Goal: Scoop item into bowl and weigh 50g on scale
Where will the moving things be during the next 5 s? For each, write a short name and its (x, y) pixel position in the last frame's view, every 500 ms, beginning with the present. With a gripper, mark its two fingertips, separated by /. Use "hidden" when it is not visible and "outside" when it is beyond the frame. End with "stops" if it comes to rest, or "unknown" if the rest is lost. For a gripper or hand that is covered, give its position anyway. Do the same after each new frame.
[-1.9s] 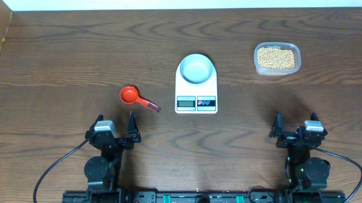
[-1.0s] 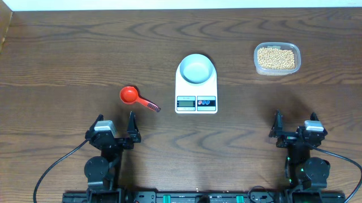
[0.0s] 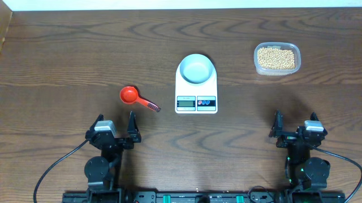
robot's left gripper: (103, 115)/(132, 113) (100, 113)/(130, 111) (88, 105)/(120, 100) (92, 102)/(120, 90) (98, 104)/(124, 93) (98, 104)/(125, 93) (100, 106)/(123, 90) (97, 107)/(117, 87) (106, 109)/(120, 86) (119, 115)/(131, 93) (123, 113)/(132, 95)

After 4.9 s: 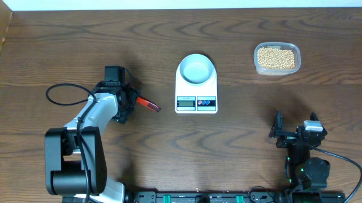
red measuring scoop: (136, 98) (136, 98) (137, 98) (138, 95) (137, 91) (136, 89) (133, 86) (132, 84) stops
robot's left gripper: (123, 114)/(132, 95) (124, 106)/(130, 93) (125, 102)/(128, 96) (126, 99)/(127, 98) (126, 93)/(126, 92) (126, 92)/(126, 91) (116, 89)/(116, 88) (122, 91)/(122, 90) stops

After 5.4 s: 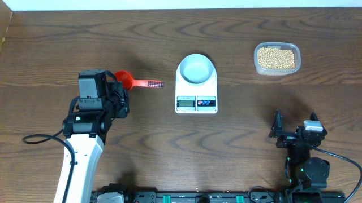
red measuring scoop: (133, 81) (134, 81) (132, 81) (130, 81) (126, 81) (124, 81) (123, 81) (123, 81) (123, 81) (123, 81) (128, 81)
robot's left gripper: (125, 90)/(125, 89) (125, 90)/(125, 89) (125, 90)/(125, 89) (124, 90)/(124, 89) (118, 90)/(118, 89) stops
robot's right gripper: (278, 112)/(310, 114) (278, 112)/(310, 114) (278, 112)/(310, 114) (278, 112)/(310, 114) (278, 112)/(310, 114) (278, 112)/(310, 114) (279, 108)/(313, 109) (273, 102)/(306, 101) (256, 81)/(282, 75) (239, 91)/(257, 73) (217, 81)/(230, 68)

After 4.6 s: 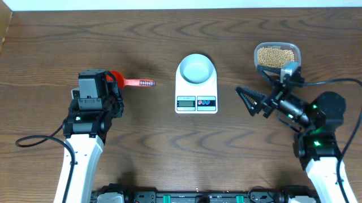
red measuring scoop: (123, 81) (130, 81) (143, 77) (167, 65) (183, 69) (192, 72) (193, 73) stops
robot's left gripper: (115, 90)/(115, 89) (119, 90)/(119, 89) (132, 84)/(132, 83) (160, 69)/(160, 69) (177, 72)/(177, 71) (184, 75)/(184, 74) stops
robot's right gripper: (237, 87)/(255, 68) (214, 80)/(224, 69) (200, 83)/(207, 77) (197, 85)/(203, 79) (197, 84)/(201, 81) (198, 84)/(200, 81) stops

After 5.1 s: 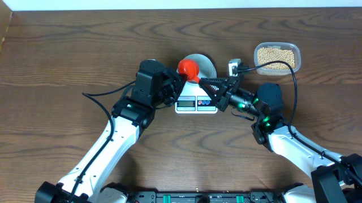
red measuring scoop: (196, 75) (195, 75) (195, 74) (194, 75) (212, 56) (230, 36) (238, 25) (243, 16) (246, 12) (245, 14) (245, 16)
robot's left gripper: (186, 76)/(186, 75) (186, 76)/(186, 75) (185, 75)/(185, 74) (185, 75)/(185, 74) (183, 78)/(186, 71) (177, 81)/(186, 67) (165, 97)/(176, 83) (175, 94)/(175, 93) (194, 104)/(195, 104) (201, 102)/(201, 102) (202, 102)/(203, 102)
robot's right gripper: (200, 82)/(200, 81) (200, 82)/(200, 81) (199, 82)/(200, 81) (200, 81)/(200, 81) (204, 78)/(204, 78) (234, 50)/(234, 50) (248, 21)/(248, 21) (249, 22)/(249, 22) (250, 22)/(250, 22) (249, 23)/(249, 23) (249, 25)/(249, 25)

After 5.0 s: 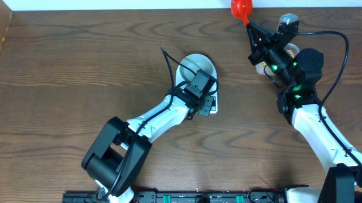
red measuring scoop: (245, 16) (245, 16) (244, 17) (245, 17) (246, 17) (247, 16) (260, 12) (270, 9) stops
robot's left gripper: (202, 102)/(203, 102) (199, 99)/(200, 99) (200, 99)/(200, 99) (200, 99)/(201, 99) (200, 100)/(201, 101) (201, 101)/(202, 101) (201, 94)/(202, 94) (201, 101)/(202, 101) stops
robot's right gripper: (249, 25)/(249, 25) (249, 25)/(249, 25) (248, 27)/(248, 27) (248, 27)/(248, 27) (249, 26)/(249, 26) (249, 26)/(249, 26) (262, 21)/(262, 21) (271, 19)/(271, 19) stops

